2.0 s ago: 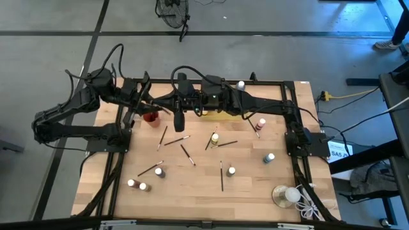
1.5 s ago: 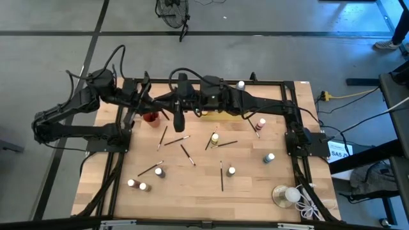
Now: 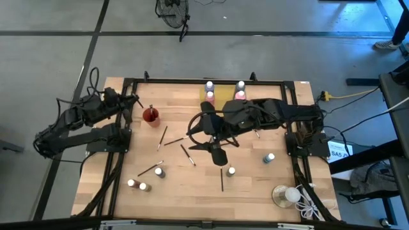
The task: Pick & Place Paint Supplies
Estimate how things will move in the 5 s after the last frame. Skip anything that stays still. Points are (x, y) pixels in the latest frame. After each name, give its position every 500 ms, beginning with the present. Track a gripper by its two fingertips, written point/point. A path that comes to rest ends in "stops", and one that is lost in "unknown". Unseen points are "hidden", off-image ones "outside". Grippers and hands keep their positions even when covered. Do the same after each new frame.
thin dark paintbrush: (138, 101) (146, 105) (147, 106) (148, 107) (150, 111) (152, 113) stops
robot's left gripper: (138, 96)/(139, 97) (148, 102)/(148, 102) (146, 100)/(147, 100) (148, 102)/(149, 102) (152, 107)/(152, 108) (153, 111)/(154, 112) (153, 113)/(158, 118) (153, 109)/(157, 116) stops
robot's right gripper: (189, 148)/(187, 135) (189, 149)/(187, 135) (188, 145)/(186, 132) (187, 140)/(185, 127) (186, 138)/(185, 125) (187, 139)/(185, 127) (188, 143)/(185, 130) (190, 147)/(187, 134) (213, 133)/(217, 124) (220, 133)/(227, 121) (219, 137)/(227, 128)

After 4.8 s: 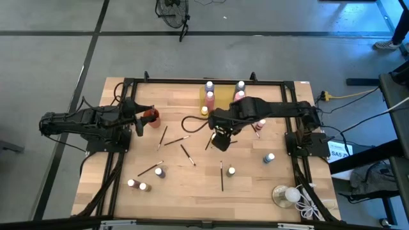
pale yellow paint bottle: (215, 139) hidden (215, 139) (215, 139) (215, 139) (215, 139) (215, 139) (215, 139) (219, 139) (224, 129) (235, 113)
thin dark paintbrush: (224, 144) (224, 144) (224, 144) (224, 144) (224, 144) (224, 144) (224, 144) (224, 144) (226, 147) (227, 151) (228, 153)
robot's left gripper: (152, 108)/(156, 116) (152, 109)/(156, 117) (152, 113)/(155, 121) (152, 113)/(155, 121) stops
robot's right gripper: (221, 138)/(228, 128) (215, 135)/(223, 127) (213, 137)/(221, 129) (213, 141)/(221, 134) (212, 141)/(220, 134) (211, 140)/(217, 135) (213, 141)/(219, 137) (214, 142)/(219, 138) (218, 142)/(223, 138) (222, 133)/(226, 130) (227, 115)/(232, 111)

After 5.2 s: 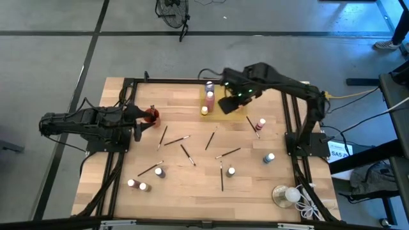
robot's right gripper: (231, 108)/(237, 105) (262, 112)/(268, 111) (246, 116)/(252, 115) (241, 111)/(247, 111) (240, 110)/(246, 110) (238, 112)/(244, 111) (237, 111)/(243, 111) (237, 113)/(243, 112) stops

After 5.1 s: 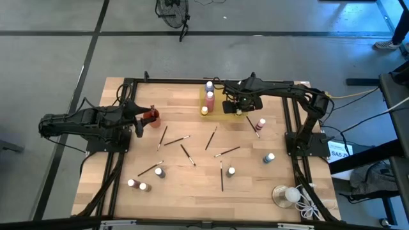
robot's right gripper: (235, 113)/(244, 112) (237, 109)/(246, 107) (230, 114)/(238, 109) (228, 137)/(231, 127) (220, 146)/(218, 136) (217, 154)/(214, 144) (216, 159)/(213, 149) (213, 159)/(212, 150) (211, 159)/(211, 150) (214, 161)/(215, 151) (215, 161)/(216, 152)

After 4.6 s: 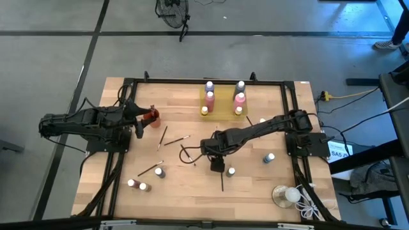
thin dark paintbrush: hidden hidden hidden hidden hidden (228, 155) (223, 148) hidden hidden (167, 115) (166, 113)
robot's left gripper: (152, 111)/(156, 119) (152, 111)/(156, 119) (152, 111)/(156, 119) (152, 111)/(156, 119) (152, 112)/(156, 119) (152, 112)/(156, 119) (152, 112)/(156, 119) (158, 119)/(157, 129) (157, 111)/(155, 122) (167, 110)/(165, 121) (172, 111)/(170, 122)
robot's right gripper: (214, 160)/(215, 151) (215, 162)/(216, 152) (215, 161)/(216, 154) (216, 160)/(217, 155) (217, 158)/(217, 157) (216, 156)/(216, 156) (211, 148)/(211, 148) (187, 127)/(187, 127) (166, 115)/(166, 115) (164, 111)/(164, 111) (164, 109)/(164, 109)

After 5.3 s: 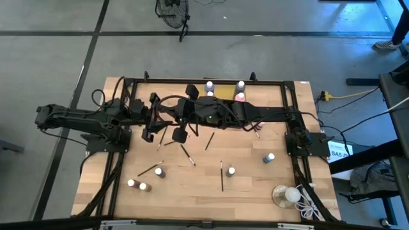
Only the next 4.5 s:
thin dark paintbrush: (166, 112) (166, 112) (166, 113) (168, 115) (169, 116) (158, 104) (149, 105) (148, 109) (148, 112) (151, 114)
robot's left gripper: (175, 110)/(173, 122) (178, 113)/(177, 120) (178, 117)/(178, 118) (178, 117)/(178, 118) (173, 113)/(173, 114) (163, 101)/(163, 102) (153, 102)/(153, 102) (150, 106)/(151, 107) (149, 107)/(150, 108) (151, 110)/(152, 110)
robot's right gripper: (164, 109)/(164, 109) (163, 109)/(163, 109) (164, 111)/(164, 111) (165, 112)/(165, 111) (182, 109)/(186, 101) (197, 120)/(200, 111) (197, 130)/(198, 120) (201, 138)/(201, 128) (205, 142)/(204, 132) (203, 132)/(203, 122)

